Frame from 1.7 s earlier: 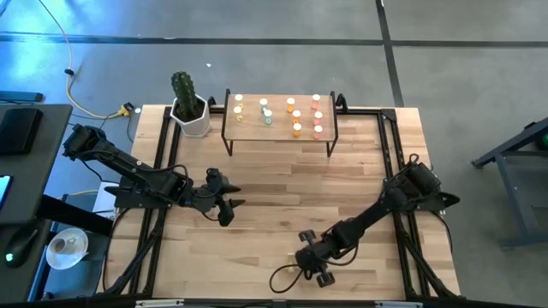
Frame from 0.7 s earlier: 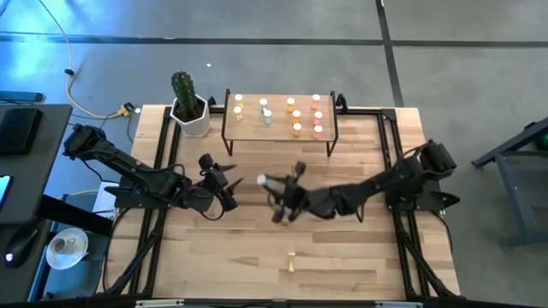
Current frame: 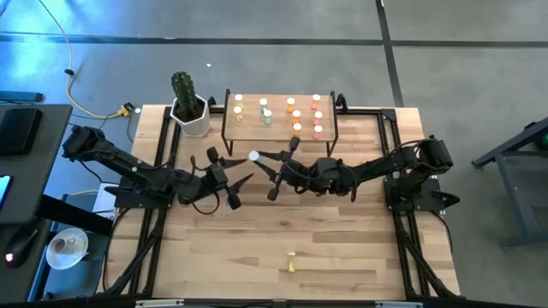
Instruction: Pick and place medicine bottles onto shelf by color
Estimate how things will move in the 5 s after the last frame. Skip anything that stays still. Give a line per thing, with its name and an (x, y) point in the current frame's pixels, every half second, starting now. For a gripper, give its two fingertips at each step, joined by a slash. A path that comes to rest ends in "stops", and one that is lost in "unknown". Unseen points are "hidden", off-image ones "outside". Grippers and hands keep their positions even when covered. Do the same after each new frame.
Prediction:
robot's left gripper: (247, 161)/(253, 173) (257, 149)/(261, 163) (261, 149)/(263, 164) (261, 149)/(263, 161) (262, 152)/(263, 159) (262, 153)/(263, 159) (261, 152)/(262, 158) (254, 148)/(256, 153) stops
robot's right gripper: (253, 158)/(256, 153) (250, 162)/(251, 156) (254, 158)/(255, 152) (254, 156)/(255, 151) (254, 157)/(255, 151) (254, 157)/(255, 152) (256, 163)/(258, 150) (266, 146)/(270, 132) (258, 144)/(259, 130) (253, 154)/(253, 140) (252, 152)/(252, 143)

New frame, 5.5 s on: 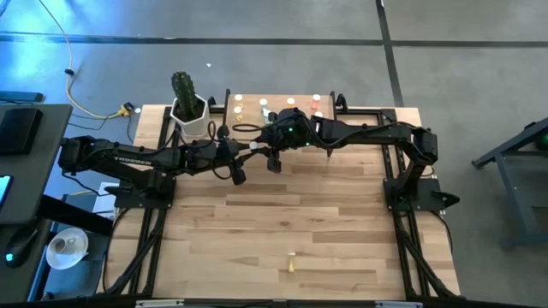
teal bottle with white cap: (253, 148) (255, 145) (269, 115) (266, 120) (268, 137) (279, 152) (272, 140) (265, 128) stops
robot's left gripper: (255, 147)/(257, 152) (254, 146)/(257, 153) (252, 143)/(256, 153) (247, 138)/(251, 148) stops
robot's right gripper: (251, 150)/(252, 144) (253, 147)/(253, 141) (265, 118)/(267, 112) (261, 120)/(263, 115) (265, 136)/(266, 131) (275, 153)/(276, 148) (269, 152)/(269, 146) (261, 130)/(262, 124) stops

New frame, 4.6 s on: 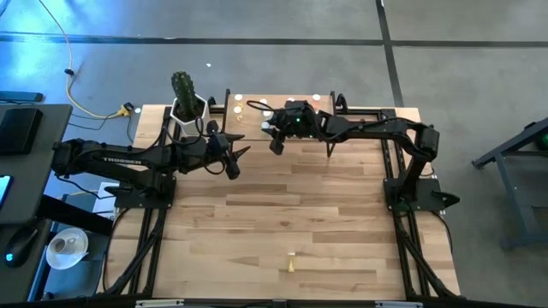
robot's left gripper: (245, 136)/(250, 146) (245, 136)/(250, 146) (245, 136)/(250, 146) (245, 136)/(250, 146) (245, 137)/(250, 147) (247, 146)/(251, 157) (249, 163)/(252, 174) (248, 195)/(247, 207) (243, 208)/(241, 220) (242, 200)/(242, 212) (242, 197)/(243, 209)
robot's right gripper: (262, 129)/(264, 124) (263, 130)/(265, 125) (262, 131)/(265, 123) (260, 129)/(264, 119) (266, 134)/(269, 124) (278, 160)/(280, 150) (285, 181)/(288, 171) (287, 204)/(291, 194) (291, 226)/(297, 217) (293, 240)/(301, 235) (290, 260)/(298, 256)

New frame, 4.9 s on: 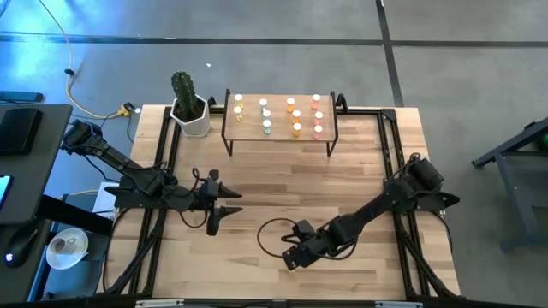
yellow bottle with white cap: (291, 262) hidden hidden hidden hidden (253, 228) (252, 224) (249, 220) (247, 216) (247, 215) (247, 210)
robot's left gripper: (242, 197)/(243, 209) (242, 197)/(242, 209) (241, 198)/(242, 209) (240, 198)/(241, 209) (240, 201)/(240, 213) (239, 213)/(236, 224) (240, 211)/(237, 223) (242, 207)/(240, 219) stops
robot's right gripper: (289, 257)/(297, 253) (286, 266)/(294, 262) (289, 266)/(298, 262) (295, 267)/(301, 264) (289, 261)/(292, 258) (260, 238)/(262, 233) (250, 226)/(251, 220) (247, 220)/(248, 214) stops

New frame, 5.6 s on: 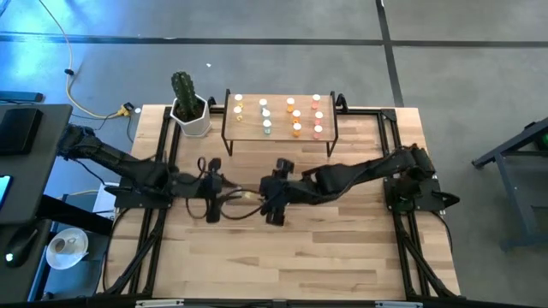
yellow bottle with white cap: (248, 195) (233, 143) (229, 118) hidden hidden hidden hidden hidden hidden (236, 126) (236, 126)
robot's left gripper: (242, 191)/(242, 198) (233, 133)/(236, 140) (229, 115)/(231, 121) (236, 124)/(238, 130) (235, 122)/(237, 128) (234, 123)/(237, 128) (234, 123)/(237, 128) (234, 122)/(237, 128) (232, 119)/(236, 126) (221, 111)/(225, 117) (221, 132)/(224, 139)
robot's right gripper: (258, 200)/(261, 185) (281, 158)/(286, 144) (298, 136)/(304, 123) (303, 132)/(309, 120) (303, 132)/(309, 120) (303, 132)/(309, 120) (303, 132)/(309, 120) (303, 132)/(309, 120) (304, 133)/(309, 119) (316, 126)/(323, 113) (337, 144)/(345, 133)

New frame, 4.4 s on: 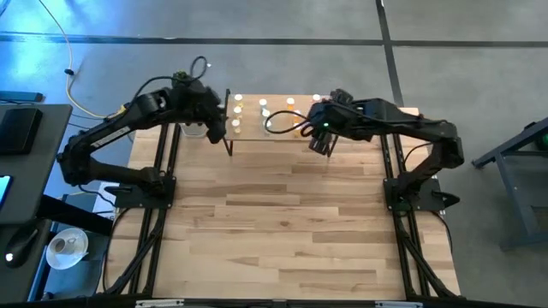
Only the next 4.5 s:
robot's left gripper: (224, 112)/(228, 119) (220, 126)/(223, 133) (226, 153)/(228, 160) (225, 163)/(226, 170) stops
robot's right gripper: (312, 126)/(318, 113) (334, 140)/(342, 129) (341, 159)/(347, 148) (351, 155)/(357, 145) (345, 163)/(350, 153) stops

